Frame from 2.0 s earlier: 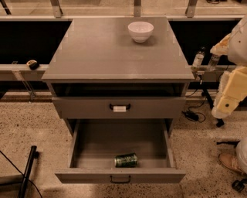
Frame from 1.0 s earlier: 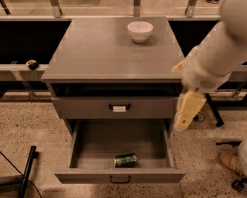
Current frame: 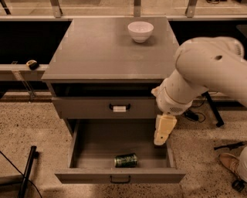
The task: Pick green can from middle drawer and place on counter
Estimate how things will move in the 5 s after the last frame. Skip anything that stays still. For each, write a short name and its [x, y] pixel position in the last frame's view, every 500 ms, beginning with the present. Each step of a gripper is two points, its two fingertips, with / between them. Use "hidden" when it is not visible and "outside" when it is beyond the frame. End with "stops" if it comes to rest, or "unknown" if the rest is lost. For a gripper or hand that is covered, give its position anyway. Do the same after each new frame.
green can: [126, 160] [126, 160] [126, 160] [126, 160] [126, 160] [126, 160] [126, 160] [126, 160] [123, 160] [124, 156] [127, 148]
robot gripper: [158, 143]/[152, 92] [155, 159]/[147, 111] [151, 163]/[142, 118] [143, 163]/[135, 122] [136, 163]/[127, 127] [129, 164]/[121, 132] [127, 167]/[119, 138] [127, 168]/[120, 143] [125, 167]/[121, 150] [125, 165]/[121, 148] [128, 158]/[124, 140]

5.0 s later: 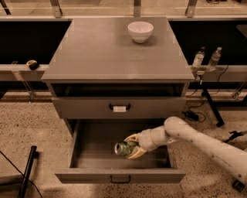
green can: [127, 148] [140, 139] [156, 121] [170, 95] [179, 71] [164, 64] [150, 56] [143, 61] [142, 60] stops
robot gripper: [128, 158]/[124, 140] [140, 150]/[137, 131] [156, 132]/[152, 112] [171, 107]/[167, 86] [181, 83]/[176, 61] [167, 75]/[162, 55] [152, 68]/[148, 48] [144, 71]/[141, 52] [144, 71]/[140, 51] [145, 74]/[140, 49] [148, 76]/[140, 43]

